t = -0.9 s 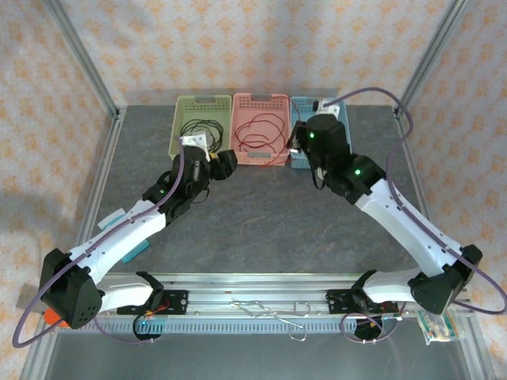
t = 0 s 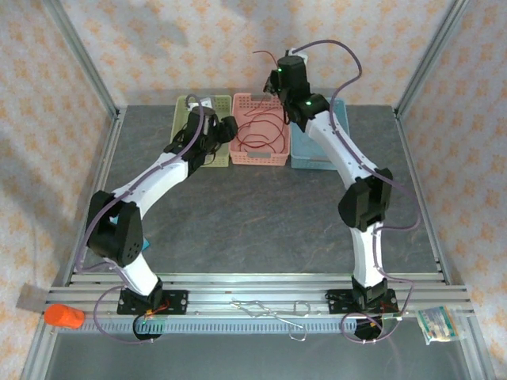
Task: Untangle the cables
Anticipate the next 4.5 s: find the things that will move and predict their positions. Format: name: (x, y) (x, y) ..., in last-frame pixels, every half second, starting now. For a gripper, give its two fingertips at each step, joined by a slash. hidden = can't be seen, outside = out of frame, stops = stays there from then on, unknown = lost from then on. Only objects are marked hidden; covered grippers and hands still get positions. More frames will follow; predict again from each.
red cable: (261, 98) (255, 120) (256, 134) stops
robot's left gripper: (213, 126)/(231, 121) (214, 135)/(231, 131) (215, 150)/(232, 146) (219, 150)/(239, 147) (203, 162)/(230, 158) (162, 183)/(190, 174) (138, 191)/(168, 182) (143, 190)/(173, 184) (142, 181)/(171, 176) (135, 180)/(163, 171)
robot's right gripper: (277, 76)/(277, 76) (273, 101)/(273, 101) (268, 122)/(275, 123) (265, 118)/(281, 120) (266, 143)/(293, 144) (308, 166)/(337, 172) (334, 168)/(363, 176) (343, 180)/(370, 187) (341, 174)/(368, 180) (344, 173)/(371, 179)

